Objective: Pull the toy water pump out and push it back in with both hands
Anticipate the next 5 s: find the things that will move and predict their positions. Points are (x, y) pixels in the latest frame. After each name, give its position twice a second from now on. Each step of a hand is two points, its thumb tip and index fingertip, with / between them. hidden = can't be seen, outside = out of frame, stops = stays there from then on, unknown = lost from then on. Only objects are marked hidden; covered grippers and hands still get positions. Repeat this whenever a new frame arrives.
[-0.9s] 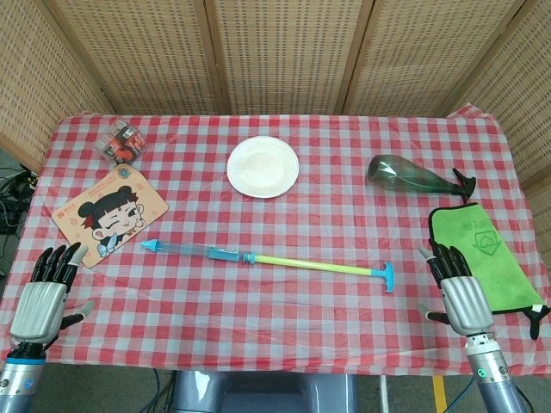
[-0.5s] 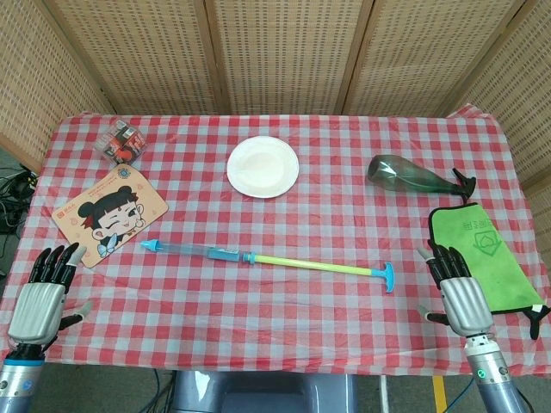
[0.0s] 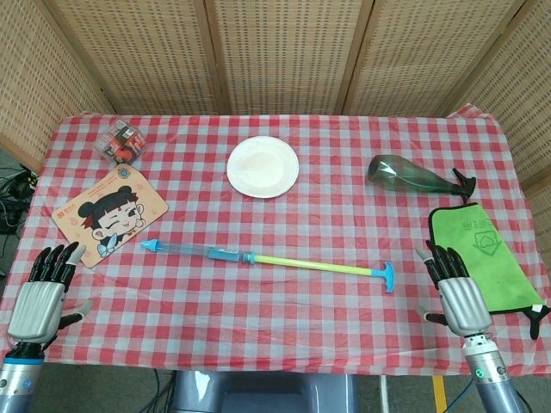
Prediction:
blue and yellow toy water pump: (268, 260) (268, 260) (268, 260) (268, 260) (268, 260) (263, 257) (261, 236) (262, 216) (264, 204) stops
left robot hand: (90, 302)/(84, 246) (89, 297)/(81, 240) (87, 294)/(78, 235) (85, 292)/(76, 234) (84, 291)/(74, 234) (84, 291)/(73, 234) (91, 273)/(82, 214) (102, 249)/(98, 193) (116, 223)/(115, 177) (121, 208)/(122, 174) (126, 201)/(129, 176)
right robot hand: (418, 307)/(417, 250) (405, 288)/(404, 251) (389, 278)/(388, 255) (377, 281)/(378, 262) (375, 281)/(376, 267) (375, 276)/(375, 262) (369, 257)/(371, 243) (371, 238)/(373, 225) (377, 226)/(378, 214) stops

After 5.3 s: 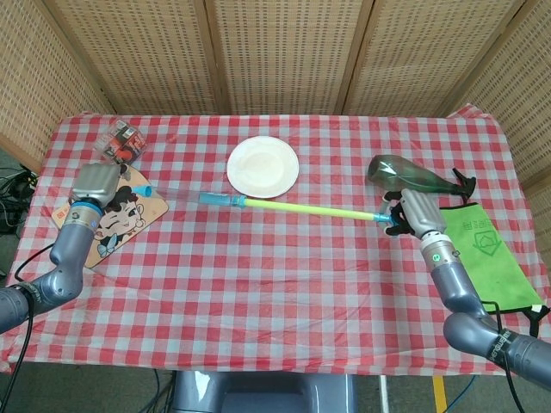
blue and yellow toy water pump: (266, 205) (264, 208) (261, 210) (259, 213) (261, 216) (262, 220) (260, 223) (260, 226) (260, 228) (275, 246) (278, 252)
left robot hand: (131, 199)/(129, 177) (149, 201)/(141, 179) (165, 204)/(149, 186) (166, 206)/(151, 194) (166, 207)/(160, 198) (175, 216)/(177, 202) (182, 218)/(186, 204) (188, 222)/(194, 207) (194, 225)/(199, 209) (191, 236)/(200, 191) (174, 235)/(184, 179)
right robot hand: (380, 225)/(381, 212) (379, 226)/(381, 213) (378, 226)/(379, 214) (375, 228)/(376, 216) (365, 232)/(366, 220) (347, 236)/(347, 224) (334, 239)/(333, 228) (325, 244)/(324, 232) (323, 244)/(322, 232) (342, 260)/(334, 214) (366, 258)/(357, 199)

